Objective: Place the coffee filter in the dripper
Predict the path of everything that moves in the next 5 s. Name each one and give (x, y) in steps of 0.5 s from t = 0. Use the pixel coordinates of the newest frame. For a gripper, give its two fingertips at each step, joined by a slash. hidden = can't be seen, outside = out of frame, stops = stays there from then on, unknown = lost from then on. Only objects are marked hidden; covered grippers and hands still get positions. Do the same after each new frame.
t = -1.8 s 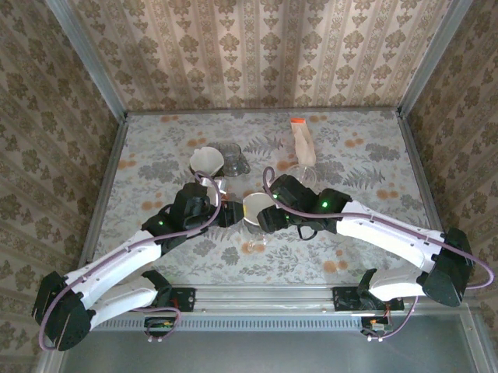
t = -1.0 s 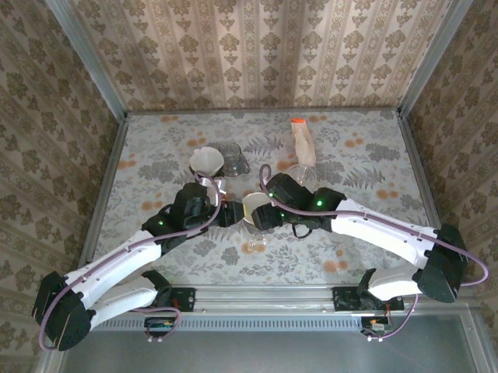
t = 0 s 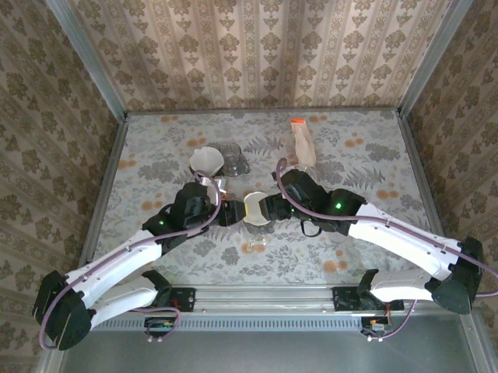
white paper coffee filter: (258, 208) (258, 208) (258, 208) (258, 208) (258, 208) (258, 208) (258, 208) (258, 208) (258, 206) (258, 201) (257, 189)
smoky grey dripper: (259, 218) (259, 218) (259, 218) (259, 218) (259, 218) (259, 218) (259, 218) (259, 218) (260, 216) (259, 211) (257, 199)
clear glass server: (255, 236) (255, 236) (255, 236) (255, 236) (255, 236) (255, 236) (255, 236) (255, 236) (256, 234) (256, 230) (255, 219)
robot's left gripper: (240, 207)/(247, 208) (235, 205)/(249, 206) (226, 201)/(245, 203) (209, 222)/(224, 223) (219, 254)/(232, 257) (231, 251)/(243, 259) (242, 248)/(252, 256) (244, 245)/(252, 251) (246, 241)/(252, 246) (247, 237)/(253, 240) (253, 228)/(259, 231)
robot's right gripper: (265, 203)/(285, 196) (268, 199)/(289, 193) (273, 198)/(294, 192) (293, 217)/(314, 213) (305, 218)/(325, 216) (304, 217)/(325, 216) stops

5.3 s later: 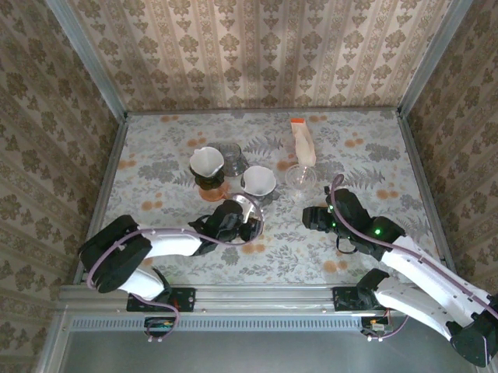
white paper coffee filter: (258, 180) (263, 166) (269, 159) (274, 151) (275, 152) (274, 156) stops
smoky grey dripper: (259, 190) (264, 176) (269, 167) (274, 159) (275, 160) (274, 165) (272, 169) stops
clear glass server: (256, 210) (260, 197) (265, 189) (270, 181) (271, 182) (270, 186) (268, 190) stops
robot's left gripper: (257, 221)/(262, 224) (265, 210)/(270, 212) (273, 202)/(278, 205) (278, 194)/(282, 196) (277, 191)/(284, 195) (270, 199)/(280, 204) (267, 200)/(282, 208) (265, 200)/(282, 208) (262, 197)/(283, 208) (259, 200)/(280, 211) (252, 203)/(274, 213)

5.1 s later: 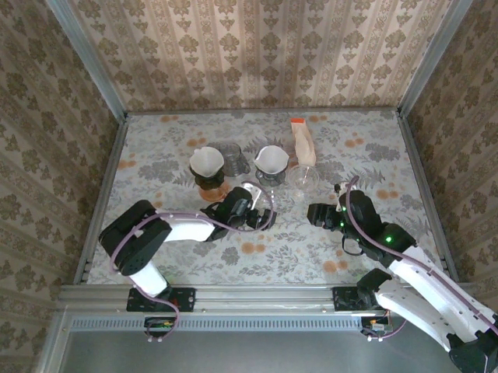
robot's left gripper: (251, 203)/(273, 213) (236, 215)/(260, 228) (188, 217)/(212, 221) (182, 220)/(209, 223) stops
robot's right gripper: (311, 208)/(331, 209) (310, 208)/(324, 209) (285, 216)/(294, 214) (241, 165)/(251, 162) (229, 131)/(238, 129) (231, 143)/(240, 140) (231, 147)/(240, 144) (233, 147)/(242, 144) (235, 147)/(243, 144) (238, 149)/(241, 148) (237, 144)/(238, 144)

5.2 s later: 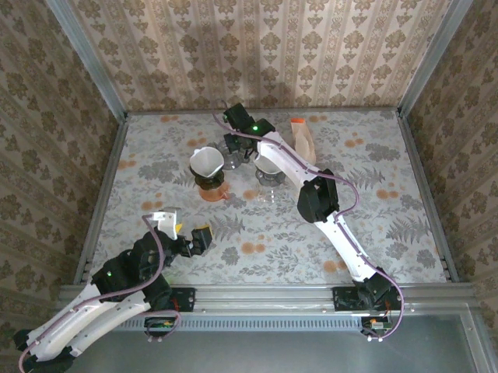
grey glass pitcher: (230, 154) (228, 127) (240, 132) (264, 202) (274, 243) stops
robot's left gripper: (182, 223)/(208, 226) (182, 223)/(208, 226) (183, 222)/(208, 225) (190, 220)/(213, 225) (201, 220)/(224, 226) (204, 221)/(227, 227) (205, 222)/(228, 227) (205, 223)/(227, 228) stops
robot's right gripper: (235, 141)/(236, 141) (235, 115)/(237, 114) (249, 117)/(251, 117) (282, 196)/(284, 195) (278, 226)/(279, 226) (276, 233)/(280, 231) (277, 224)/(291, 219) (312, 189)/(329, 191) (307, 192)/(322, 193) (305, 190)/(317, 190) (305, 194)/(317, 194)

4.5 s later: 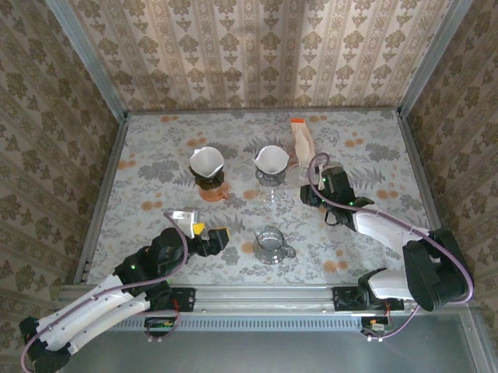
clear glass dripper: (302, 180) (301, 180) (300, 180) (302, 181) (306, 196) (290, 212) (274, 228) (270, 231) stops
robot's right gripper: (304, 190)/(317, 190) (305, 194)/(317, 194) (306, 191)/(312, 191) (313, 189)/(317, 189) (306, 223)/(309, 222) (287, 243)/(290, 240) (284, 245)/(287, 242) (282, 245)/(285, 242) (278, 247)/(294, 233) (292, 214)/(312, 205) (307, 168)/(317, 169)

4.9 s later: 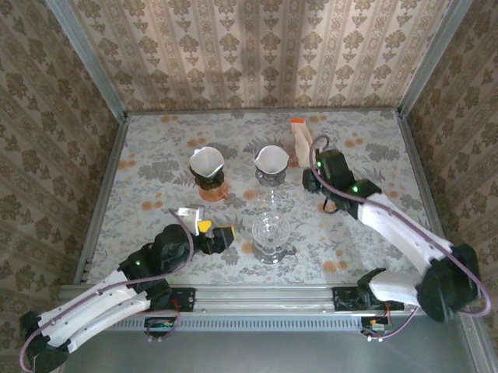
white paper coffee filter: hidden hidden hidden hidden hidden hidden (310, 158) (306, 204) (296, 227) (285, 228) (274, 228)
robot's left gripper: (211, 222)/(232, 227) (212, 223)/(233, 228) (212, 225)/(234, 229) (215, 224)/(237, 228) (216, 223)/(238, 227) (217, 222)/(238, 226) (212, 217)/(233, 223) (206, 211)/(228, 219) (209, 212)/(232, 221) (215, 213)/(235, 223) (234, 208)/(252, 219)
robot's right gripper: (308, 175)/(319, 176) (301, 139)/(309, 139) (298, 136)/(305, 136) (300, 134)/(306, 134) (302, 137)/(304, 137) (306, 135)/(307, 135) (325, 145)/(325, 145) (316, 197)/(317, 197) (302, 220)/(303, 220) (290, 217)/(290, 216) (285, 217)/(286, 217)

